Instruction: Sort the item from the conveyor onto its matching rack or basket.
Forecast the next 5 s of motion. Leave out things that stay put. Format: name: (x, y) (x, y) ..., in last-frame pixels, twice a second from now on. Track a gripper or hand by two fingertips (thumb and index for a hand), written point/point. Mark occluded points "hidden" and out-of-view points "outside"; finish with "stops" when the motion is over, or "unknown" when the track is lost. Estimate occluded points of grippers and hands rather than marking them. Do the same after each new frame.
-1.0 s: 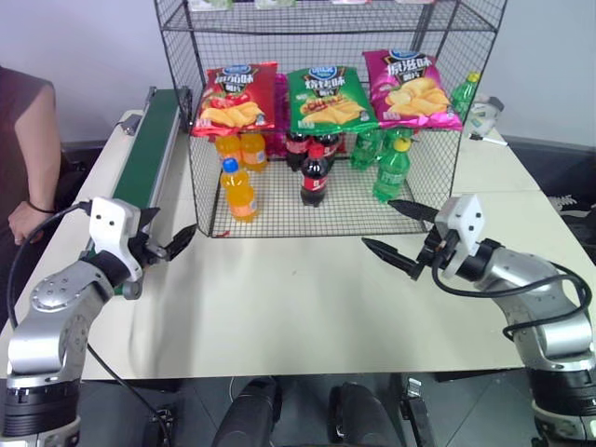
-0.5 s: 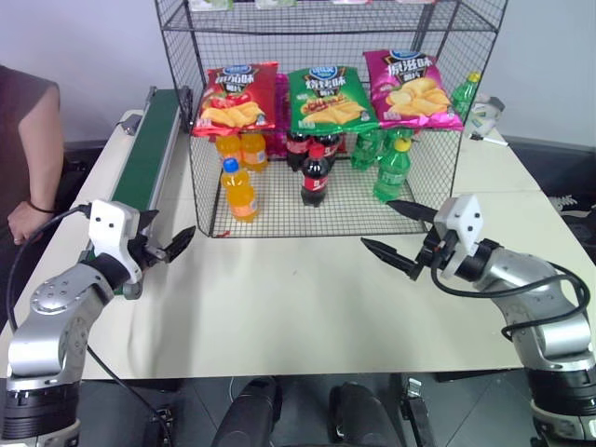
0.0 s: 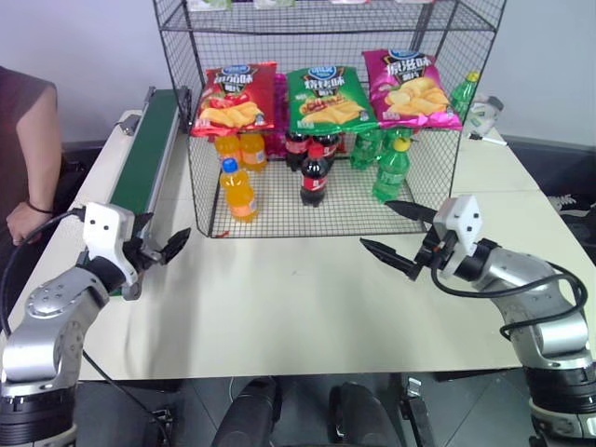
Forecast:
orange soda bottle with blue cap: (239, 192) (239, 192) (239, 192) (205, 176) (101, 106) (146, 79) (141, 90) (134, 105) (126, 123) (116, 142) (104, 167)
left gripper: (154, 213)/(191, 228) (138, 215)/(178, 228) (125, 215)/(167, 224) (106, 215)/(150, 222) (74, 218)/(124, 224) (59, 224)/(111, 224) (57, 213)/(111, 211) (57, 213)/(111, 211) (52, 212)/(106, 208) (48, 218)/(102, 213) (53, 209)/(105, 205)
right gripper: (384, 202)/(359, 238) (379, 199)/(355, 236) (374, 195)/(349, 232) (367, 192)/(342, 228) (362, 190)/(337, 224) (359, 189)/(335, 224) (360, 188)/(336, 223) (359, 186)/(335, 222) stops
human hand: (40, 234)/(25, 244) (103, 209)/(97, 216) (181, 179)/(186, 182) (192, 142)/(205, 142) (87, 64)/(104, 69) (127, 47)/(143, 53) (47, 110)/(41, 134) (50, 224)/(37, 242) (48, 226)/(35, 244) (48, 231)/(35, 250) outside

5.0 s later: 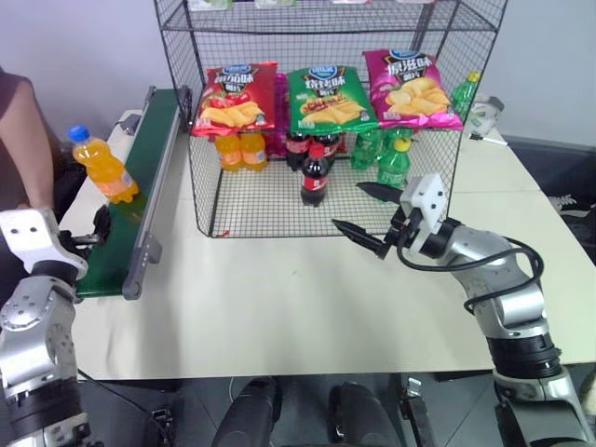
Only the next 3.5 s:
orange soda bottle with blue cap: (104, 167) (90, 193) (81, 218) (135, 210) (204, 196) (245, 187) (239, 193) (237, 195)
left gripper: (53, 209)/(105, 205) (59, 205)/(110, 202) (55, 205)/(97, 199) (113, 198)/(150, 194) (186, 186)/(217, 183) (230, 176)/(258, 174) (220, 176)/(257, 175) (213, 180)/(252, 182)

